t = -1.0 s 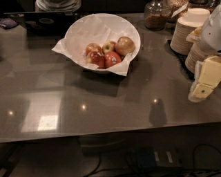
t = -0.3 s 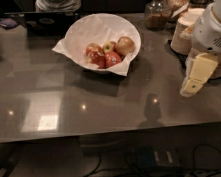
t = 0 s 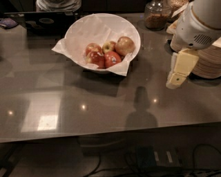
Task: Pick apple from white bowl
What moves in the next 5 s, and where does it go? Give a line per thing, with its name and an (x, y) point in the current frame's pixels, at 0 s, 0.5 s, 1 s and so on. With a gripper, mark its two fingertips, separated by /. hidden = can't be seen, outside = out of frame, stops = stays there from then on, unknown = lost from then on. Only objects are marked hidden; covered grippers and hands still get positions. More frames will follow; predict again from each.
robot gripper: (170, 86)/(168, 31) (165, 82)/(163, 27) (159, 75)/(158, 22) (150, 67)/(154, 17) (141, 58)/(145, 16) (134, 51)/(137, 21) (128, 43)/(129, 27) (126, 48)/(127, 23) (125, 52)/(127, 20) (122, 51)/(124, 26) (122, 54)/(123, 29)

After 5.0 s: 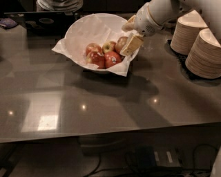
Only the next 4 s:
large red-yellow apple: (125, 46) (125, 46) (125, 46) (125, 46) (125, 46) (125, 46) (124, 46) (121, 37) (118, 30)
robot gripper: (122, 54)/(123, 29) (122, 56)/(123, 32) (122, 56)/(123, 34) (122, 56)/(123, 36) (121, 56)/(123, 37) (121, 56)/(123, 37) (121, 56)/(123, 37) (118, 48)/(119, 28) (116, 41)/(116, 20)

